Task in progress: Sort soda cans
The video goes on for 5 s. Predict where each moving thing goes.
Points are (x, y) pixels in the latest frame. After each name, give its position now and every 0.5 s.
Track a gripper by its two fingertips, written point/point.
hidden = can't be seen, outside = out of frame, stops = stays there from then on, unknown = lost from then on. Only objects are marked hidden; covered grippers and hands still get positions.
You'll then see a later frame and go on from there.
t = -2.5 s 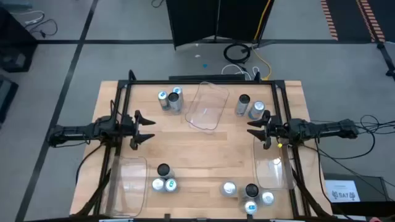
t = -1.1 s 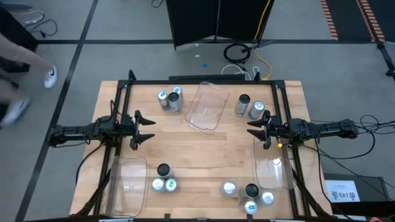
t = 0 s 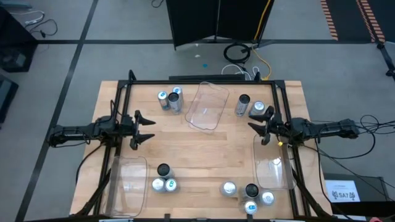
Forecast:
clear plastic tray: (207, 107) (207, 107) (207, 107) (207, 107) (206, 111) (205, 128) (206, 136) stops
robot's left gripper: (156, 124)/(155, 136) (156, 124)/(155, 136) (156, 124)/(155, 136) (156, 124)/(155, 136) (156, 124)/(155, 135) (156, 125)/(154, 134) (156, 121)/(155, 130) (156, 121)/(155, 130) (155, 121)/(155, 130) (151, 115)/(149, 123) (148, 108)/(146, 115)
robot's right gripper: (248, 123)/(249, 117) (240, 99)/(246, 95) (224, 108)/(231, 108) (217, 117)/(223, 120) (217, 124)/(217, 124) (222, 143)/(222, 143) (223, 145)/(223, 145) (220, 145)/(221, 145) (220, 144)/(222, 144) (224, 138)/(226, 138) (226, 140)/(228, 140)

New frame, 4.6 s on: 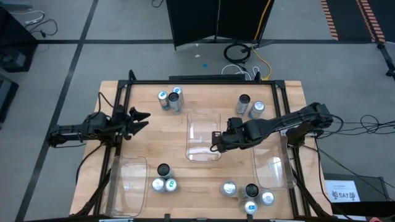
clear plastic tray: (128, 186) (128, 186) (128, 186) (128, 186) (128, 186) (128, 186) (128, 186) (128, 182) (132, 164) (137, 154) (140, 152)
robot's left gripper: (150, 115)/(149, 123) (147, 108)/(146, 115) (144, 106)/(141, 112) (141, 108)/(148, 115) (133, 141)/(141, 149) (132, 150)/(136, 162) (133, 152)/(135, 164) (130, 149)/(130, 156) (133, 134)/(133, 135) (134, 128)/(134, 128) (137, 126)/(137, 126)

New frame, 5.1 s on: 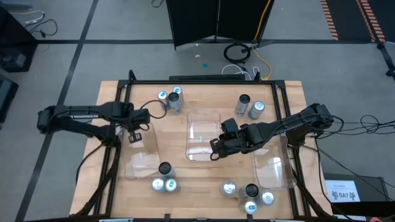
clear plastic tray: (141, 151) (147, 140) (155, 136) (161, 135) (164, 135) stops
robot's left gripper: (137, 126)/(137, 126) (137, 115)/(137, 115) (150, 109)/(150, 109) (162, 110)/(162, 111) (166, 110)/(166, 111) (166, 111)/(166, 112) (165, 108)/(165, 112) (164, 98)/(165, 103) (148, 101)/(149, 106) (147, 106)/(149, 110) (149, 119)/(149, 123)
robot's right gripper: (220, 136)/(223, 135) (220, 136)/(223, 135) (220, 136)/(223, 135) (220, 136)/(223, 135) (220, 136)/(223, 135) (220, 136)/(222, 135) (220, 136)/(222, 135) (220, 136)/(222, 135) (214, 138)/(216, 137) (212, 138)/(215, 136) (213, 134)/(215, 133)

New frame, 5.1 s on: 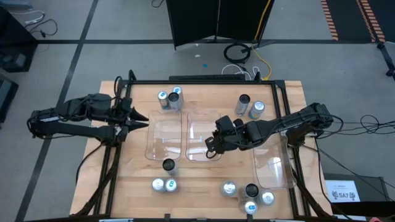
silver can with black top: (243, 105) (243, 105) (243, 105) (243, 105) (243, 105) (243, 105) (243, 105) (242, 105) (240, 101) (231, 94) (211, 104)
robot's right gripper: (213, 131)/(215, 130) (212, 127)/(223, 121) (211, 123)/(225, 117) (228, 103)/(243, 98) (235, 94)/(250, 91) (236, 99)/(251, 96) (237, 103)/(252, 100) (239, 103)/(249, 101) (239, 102)/(248, 101) (235, 88)/(245, 87) (215, 104)/(223, 101)

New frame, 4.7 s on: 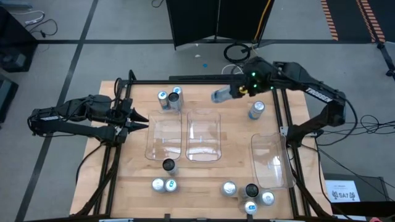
silver can with black top: (224, 94) (203, 112) (198, 120) (199, 119) (195, 121) (193, 123) (192, 124) (191, 123) stops
robot's right gripper: (229, 93)/(238, 91) (210, 110)/(218, 106) (202, 117)/(211, 114) (201, 117)/(211, 112) (197, 120)/(206, 116) (194, 123)/(203, 118) (192, 121)/(201, 117) (193, 117)/(203, 114) (190, 118)/(200, 114) (188, 118)/(202, 113) (195, 116)/(209, 109)

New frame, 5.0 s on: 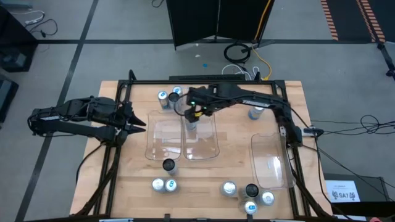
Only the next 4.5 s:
clear plastic tray: (272, 161) (272, 161) (272, 161) (272, 161) (272, 161) (265, 154) (254, 140) (245, 132) (240, 128) (238, 129)
robot's right gripper: (195, 116)/(209, 109) (222, 128)/(238, 123) (254, 143)/(270, 142) (247, 152)/(259, 151) (250, 154)/(253, 154) (246, 144)/(246, 144) (235, 127)/(235, 127) (224, 121)/(224, 121) (221, 121)/(222, 121) (218, 119)/(222, 119)

